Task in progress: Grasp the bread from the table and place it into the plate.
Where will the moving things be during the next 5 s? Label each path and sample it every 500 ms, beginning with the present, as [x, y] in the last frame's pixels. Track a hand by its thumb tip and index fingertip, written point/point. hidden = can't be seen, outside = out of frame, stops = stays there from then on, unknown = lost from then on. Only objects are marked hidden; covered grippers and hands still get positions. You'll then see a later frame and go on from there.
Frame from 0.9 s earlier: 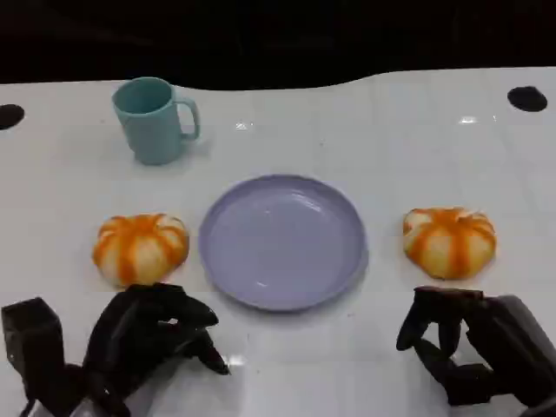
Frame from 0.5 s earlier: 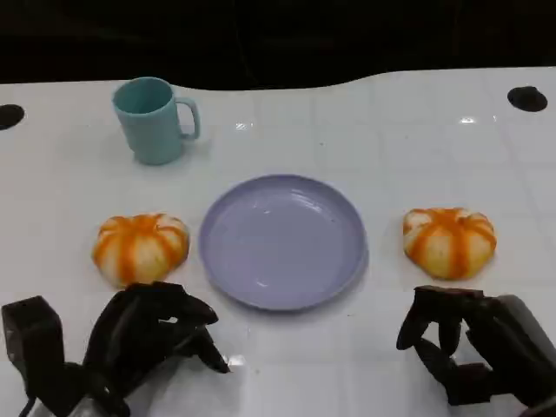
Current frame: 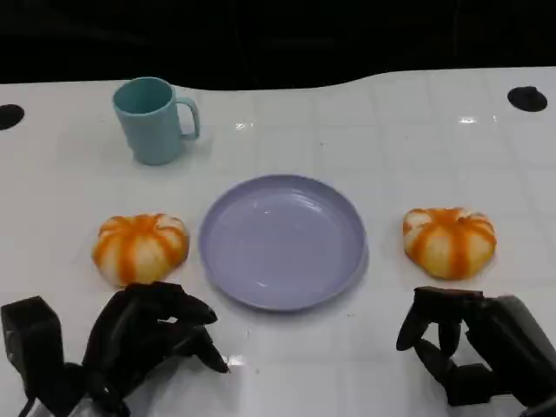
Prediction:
orange-striped bread roll: [449, 242] [449, 242] [449, 242] [449, 242] [449, 242] [449, 242] [444, 237] [411, 218] [372, 196] [337, 183] [313, 210]
right black robot hand: [415, 341]/[400, 349] [426, 327]/[411, 303] [437, 313]/[422, 256] [447, 299]/[433, 209] [448, 293]/[427, 205] [441, 288]/[420, 210] [431, 271]/[412, 213] [400, 252]/[381, 202] [364, 234]/[344, 187] [331, 222]/[308, 176] [307, 239]/[281, 182]

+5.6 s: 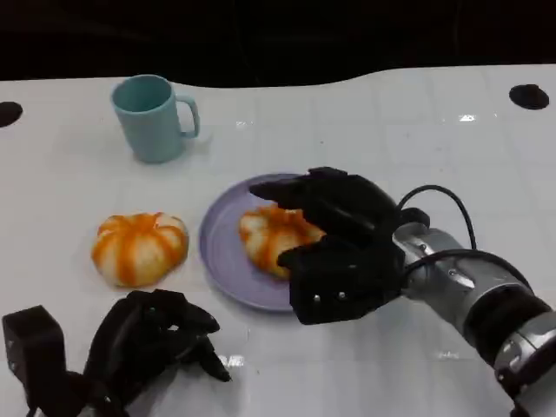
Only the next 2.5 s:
right black robot hand: [278, 260]/[249, 189] [289, 263]/[261, 179] [319, 273]/[294, 197] [379, 293]/[355, 266] [422, 334]/[404, 341] [432, 334]/[414, 344]

